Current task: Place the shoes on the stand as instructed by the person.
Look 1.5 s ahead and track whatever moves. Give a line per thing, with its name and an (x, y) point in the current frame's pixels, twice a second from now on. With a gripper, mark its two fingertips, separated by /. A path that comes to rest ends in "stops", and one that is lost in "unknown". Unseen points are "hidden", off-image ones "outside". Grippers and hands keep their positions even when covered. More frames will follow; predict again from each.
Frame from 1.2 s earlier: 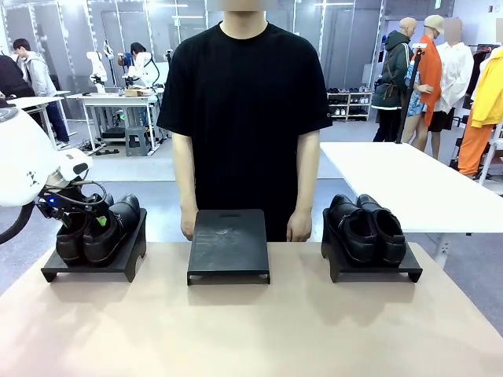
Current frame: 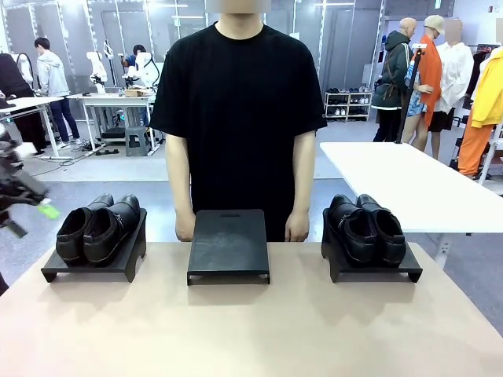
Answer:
robot's left gripper: (58, 218)/(29, 233) outside outside outside

